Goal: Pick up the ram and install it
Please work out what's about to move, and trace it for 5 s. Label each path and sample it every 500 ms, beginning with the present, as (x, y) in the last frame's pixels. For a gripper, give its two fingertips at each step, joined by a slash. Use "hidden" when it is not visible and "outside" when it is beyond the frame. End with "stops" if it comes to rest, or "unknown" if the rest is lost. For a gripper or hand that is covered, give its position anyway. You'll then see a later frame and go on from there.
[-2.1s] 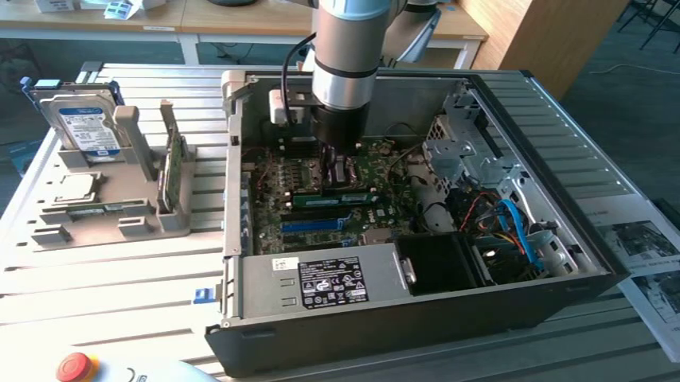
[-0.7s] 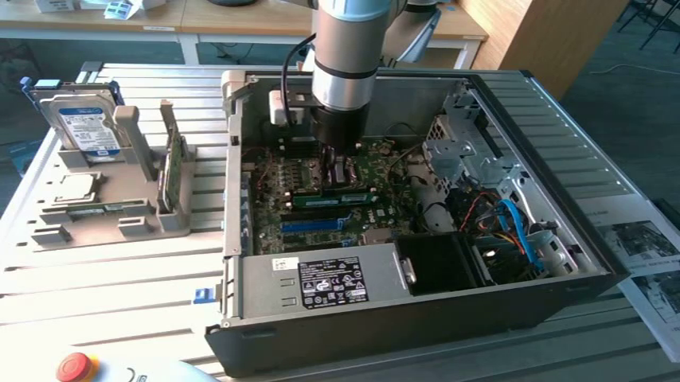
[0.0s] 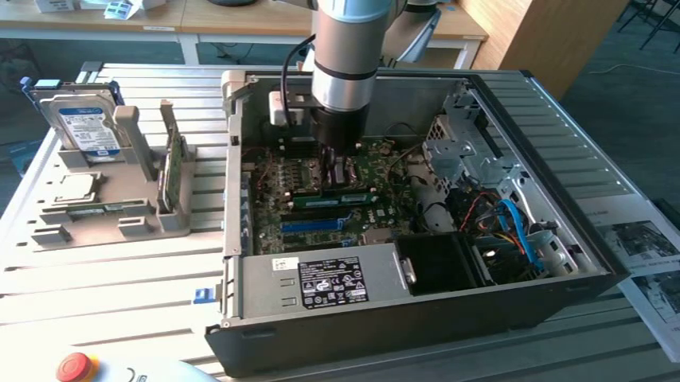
gripper: (325, 197)/(325, 197) (325, 198)/(325, 198) (325, 197)/(325, 197) (325, 195)/(325, 195) (324, 192)/(324, 192) (324, 188)/(324, 188) (324, 184)/(324, 184) stops

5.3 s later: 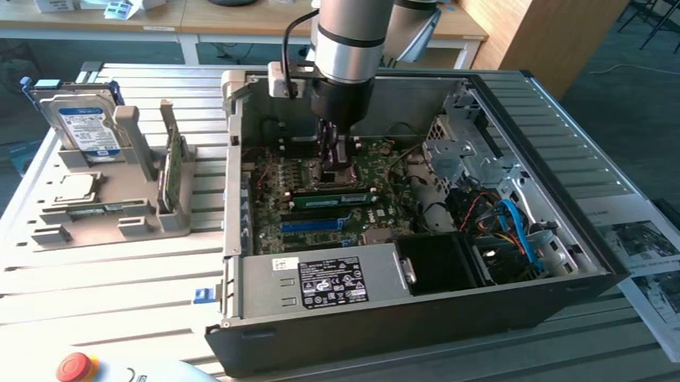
gripper: (324, 181)/(324, 181) (324, 181)/(324, 181) (326, 181)/(326, 181) (329, 181)/(329, 181) (333, 180)/(333, 180) (338, 180)/(338, 180) (339, 180)/(339, 180) (339, 180)/(339, 180) (339, 179)/(339, 179) stops

